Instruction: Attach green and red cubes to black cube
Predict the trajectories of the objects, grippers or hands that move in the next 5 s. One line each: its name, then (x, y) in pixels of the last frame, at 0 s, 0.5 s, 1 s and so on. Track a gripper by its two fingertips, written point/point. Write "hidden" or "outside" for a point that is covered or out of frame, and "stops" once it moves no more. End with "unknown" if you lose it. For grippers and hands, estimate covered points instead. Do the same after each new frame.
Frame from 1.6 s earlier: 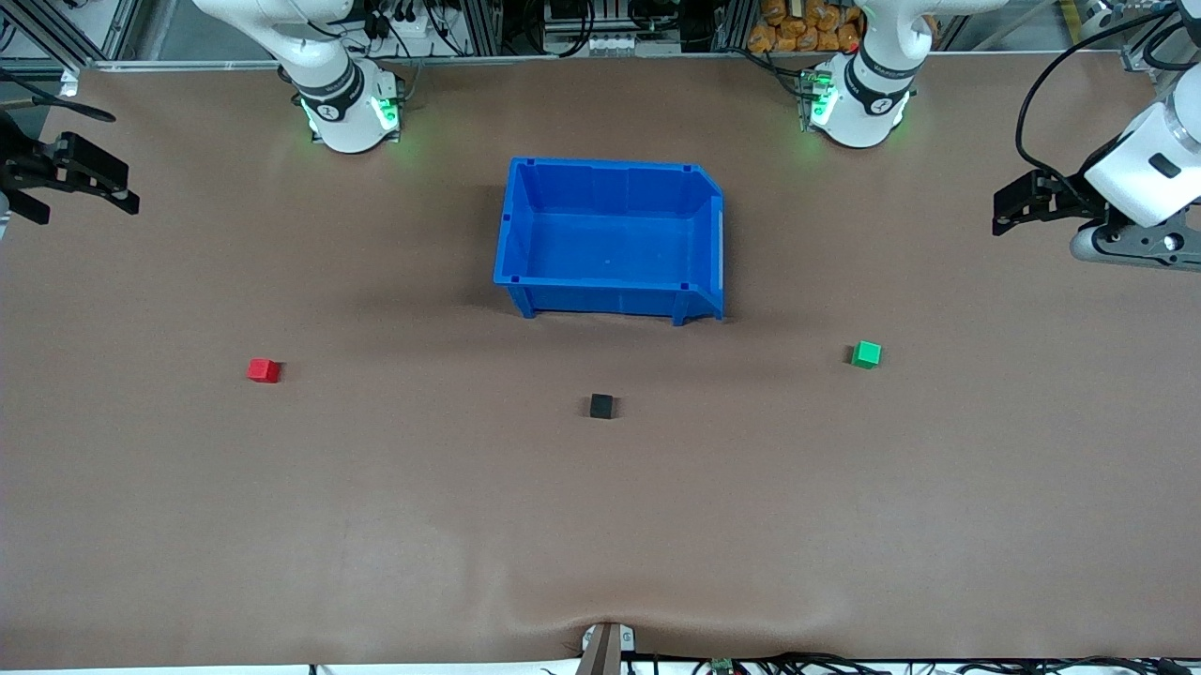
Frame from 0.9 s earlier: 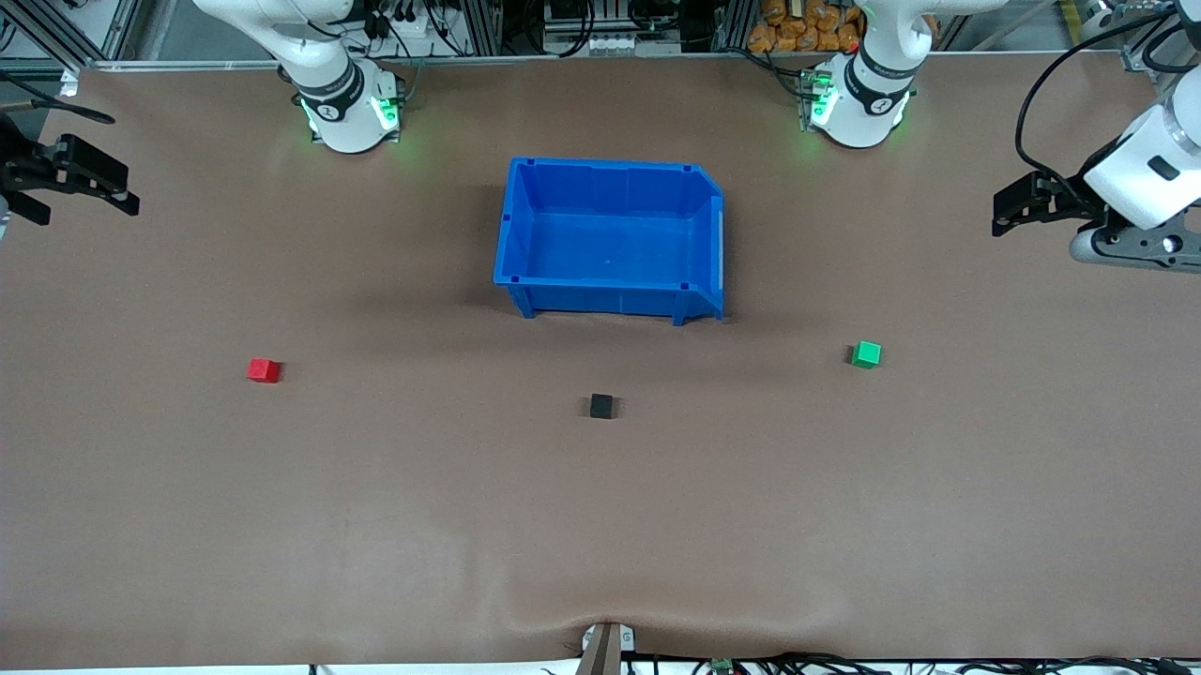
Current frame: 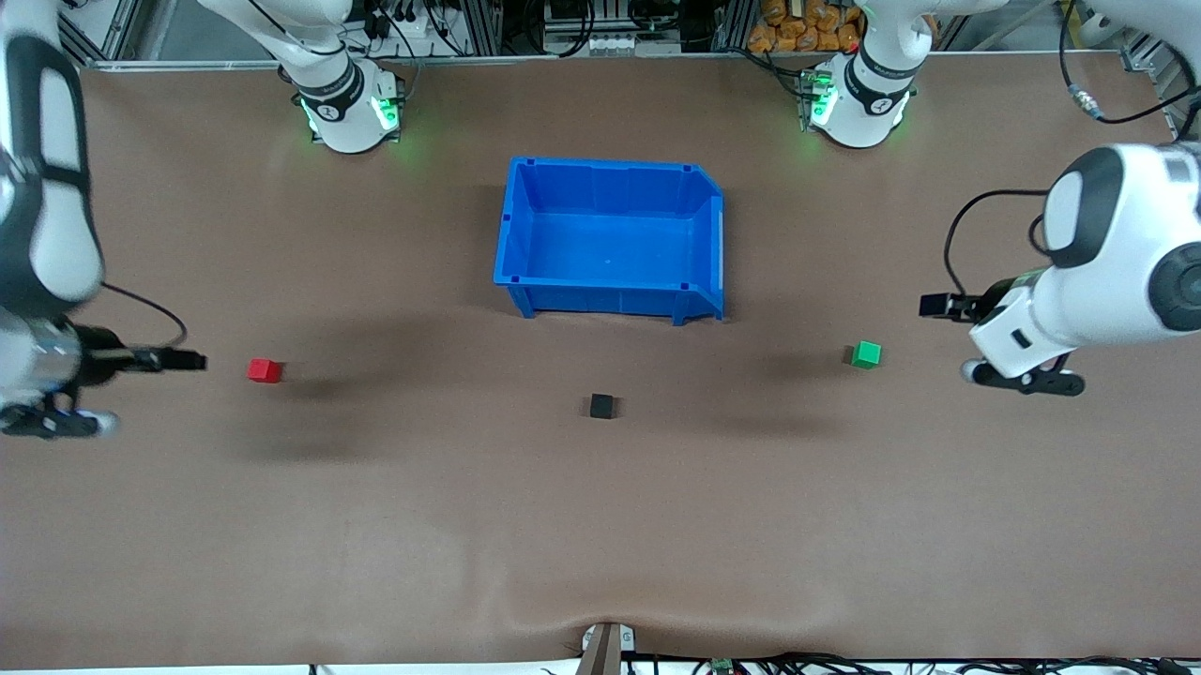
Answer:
red cube: (265, 371) (265, 371) (265, 371) (268, 372) (378, 391) (478, 419) (543, 423) (568, 410) (579, 401) stops
green cube: (865, 354) (865, 354) (865, 354) hidden hidden hidden (847, 358) (783, 367) (724, 387) (679, 392) (648, 377)
robot's left gripper: (931, 315)/(994, 321) (893, 341)/(950, 346) (857, 347)/(907, 353) (839, 361)/(886, 368) (839, 363)/(886, 370) (851, 365)/(871, 367) (843, 379)/(863, 375) (788, 382)/(802, 368) (727, 405)/(732, 385) (679, 406)/(682, 386) (658, 387)/(659, 367)
robot's right gripper: (144, 360)/(200, 361) (214, 382)/(259, 385) (241, 372)/(276, 375) (258, 372)/(276, 376) (371, 385)/(382, 401) (485, 411)/(488, 433) (548, 414)/(546, 435) (568, 402)/(567, 423) (583, 388)/(583, 411) (541, 409)/(539, 459) (418, 440)/(426, 492)

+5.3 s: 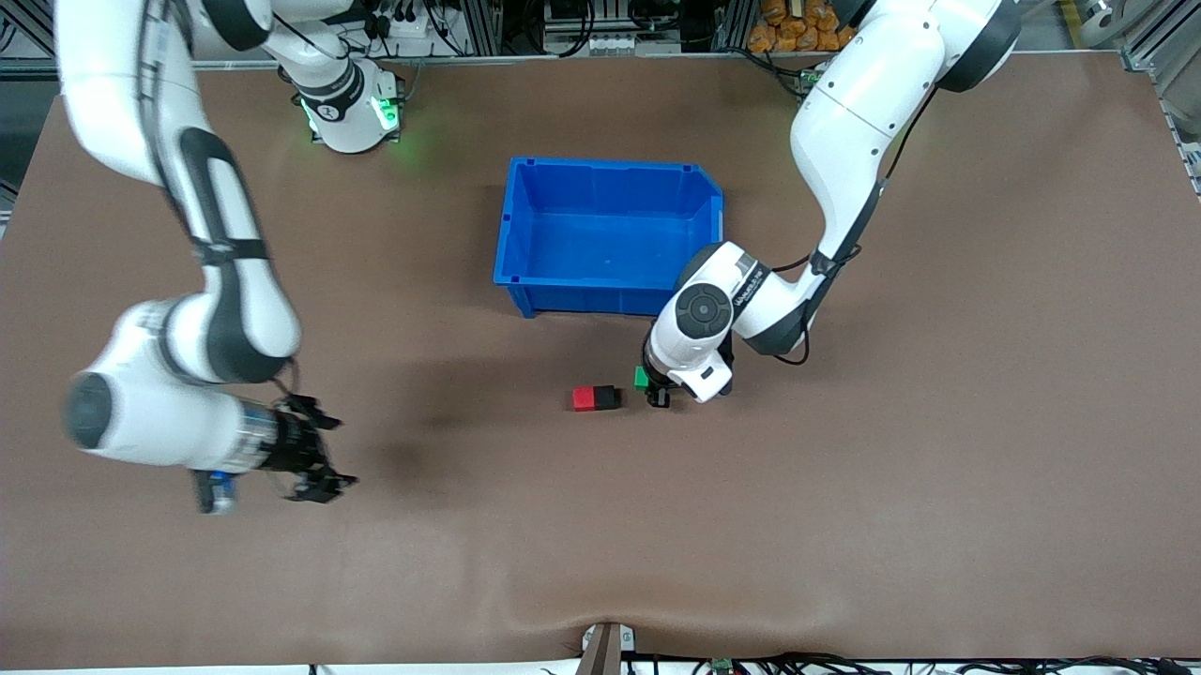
robot's left gripper: (653, 389)/(653, 369) (638, 389)/(639, 369) (647, 407)/(646, 387) (643, 408)/(642, 388) (636, 405)/(636, 385) (640, 419)/(640, 381) (677, 426)/(684, 384) (785, 424)/(807, 381) (877, 373)/(918, 338) (916, 305)/(971, 289) (955, 254)/(1018, 257)
robot's right gripper: (331, 426)/(346, 479) (182, 358)/(215, 400) (86, 237)/(156, 248) (96, 210)/(168, 210) (48, 210)/(128, 208) (37, 211)/(120, 205) (37, 210)/(121, 203) stops

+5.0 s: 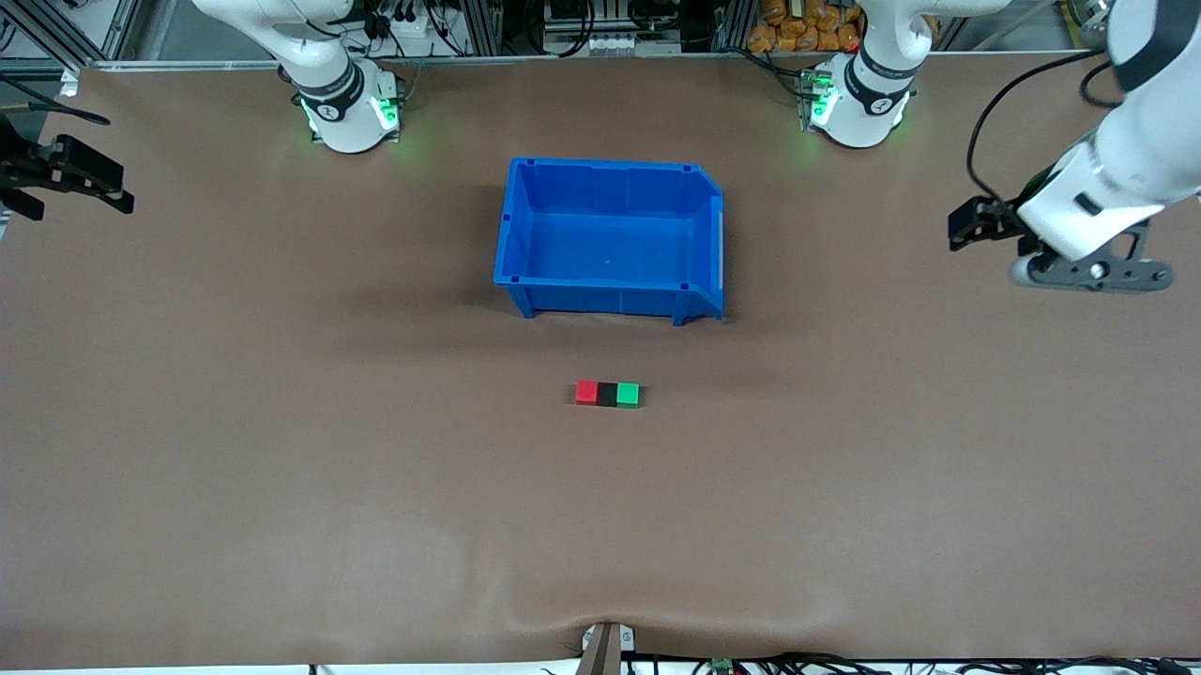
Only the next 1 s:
robot's left gripper: (959, 250)/(1023, 253) (989, 239)/(1058, 242) (991, 238)/(1060, 244)

